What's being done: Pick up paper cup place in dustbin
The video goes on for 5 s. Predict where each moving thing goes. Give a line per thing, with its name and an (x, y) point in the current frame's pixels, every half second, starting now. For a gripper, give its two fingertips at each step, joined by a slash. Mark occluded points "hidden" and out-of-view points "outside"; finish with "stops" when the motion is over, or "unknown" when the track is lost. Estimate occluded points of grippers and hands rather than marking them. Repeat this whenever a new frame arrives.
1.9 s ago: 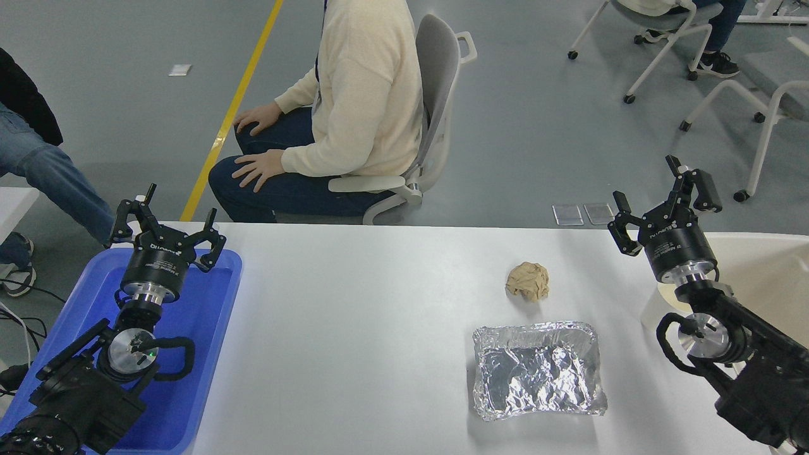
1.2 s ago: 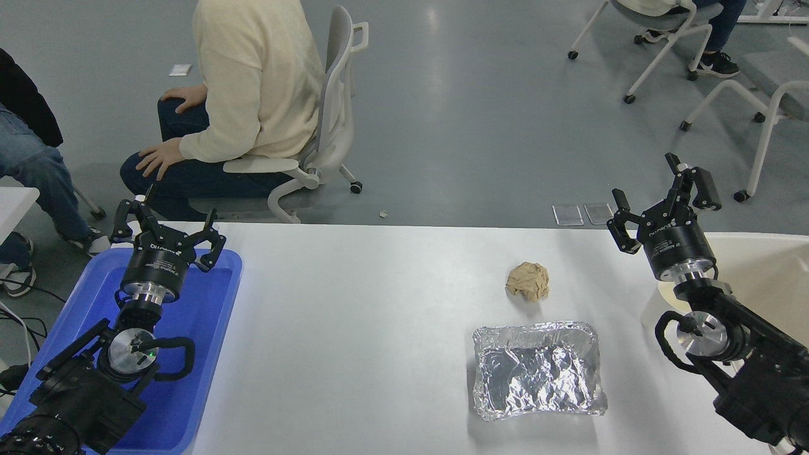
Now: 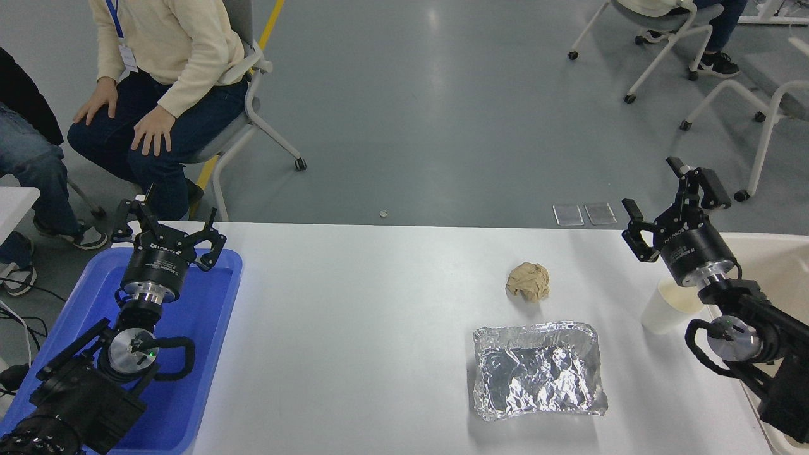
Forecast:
robot's right gripper: (666, 161)/(626, 199) (668, 178)/(656, 222) (646, 208)/(669, 245) (642, 250)/(693, 269) (671, 233)/(741, 225) (683, 210)/(758, 200) (677, 189)/(753, 181) (656, 217)/(720, 212) (659, 256)/(718, 254) (672, 276)/(729, 280) (678, 286)/(735, 294)

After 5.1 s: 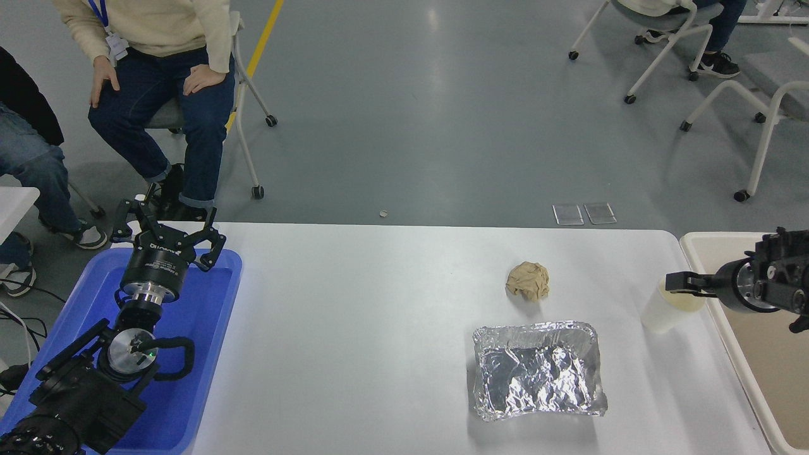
white paper cup: (673, 305) (673, 305) (670, 305) (676, 300) (678, 266) (693, 231) (722, 204) (801, 227) hidden hidden hidden
robot's right gripper: (678, 289)/(730, 296) (695, 299)/(699, 300) (692, 306)/(692, 306) (704, 297)/(704, 297) (704, 261)/(704, 261) (721, 208)/(721, 208) (757, 193)/(757, 193) outside outside outside outside

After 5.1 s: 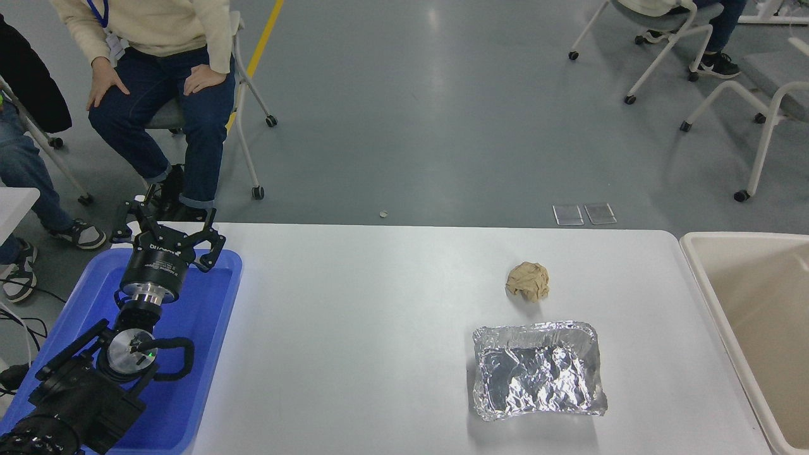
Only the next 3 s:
robot's right gripper: outside outside outside (796, 309)/outside (780, 336)/outside (746, 261)/outside (663, 220)/(741, 217)

